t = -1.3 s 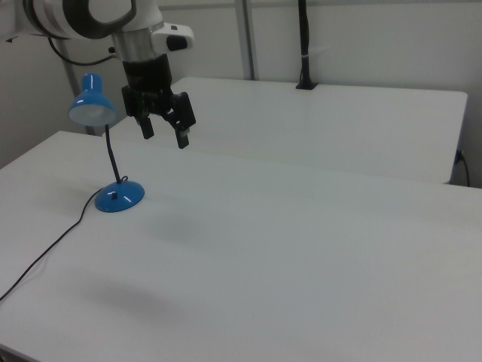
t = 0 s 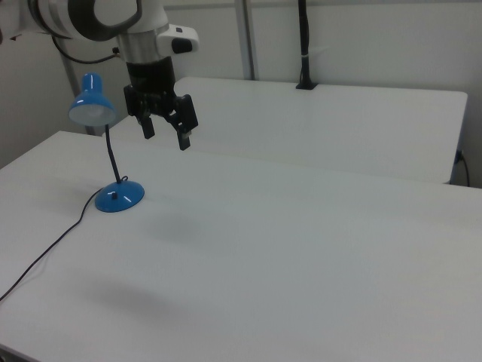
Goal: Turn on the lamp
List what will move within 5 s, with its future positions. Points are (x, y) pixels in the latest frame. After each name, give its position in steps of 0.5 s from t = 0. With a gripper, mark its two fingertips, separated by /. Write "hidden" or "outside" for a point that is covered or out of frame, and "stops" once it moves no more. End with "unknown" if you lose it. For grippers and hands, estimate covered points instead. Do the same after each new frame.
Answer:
gripper: (184, 149)/(152, 139) (189, 151)/(157, 141) (178, 152)/(170, 151) (149, 148)/(149, 148) (99, 138)/(99, 139) (103, 151)/(103, 151) (93, 172)/(92, 172) (107, 188)/(107, 188) (109, 183)/(109, 183) (116, 184)/(115, 184) (113, 188)/(113, 188)

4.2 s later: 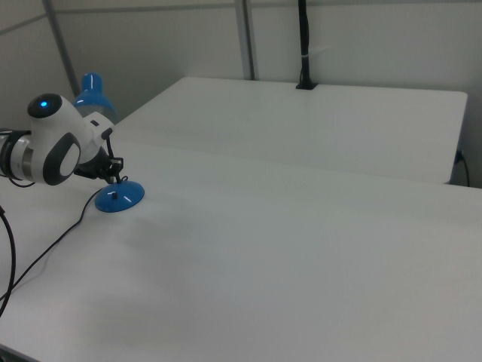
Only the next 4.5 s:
gripper: (112, 181)/(111, 181) (116, 186)/(115, 186) (113, 190)/(113, 190) (114, 193)/(113, 193) (115, 190)/(115, 190) (111, 184)/(111, 184) (95, 179)/(95, 179) (97, 172)/(77, 169) (136, 155)/(103, 146) (161, 150)/(129, 138)

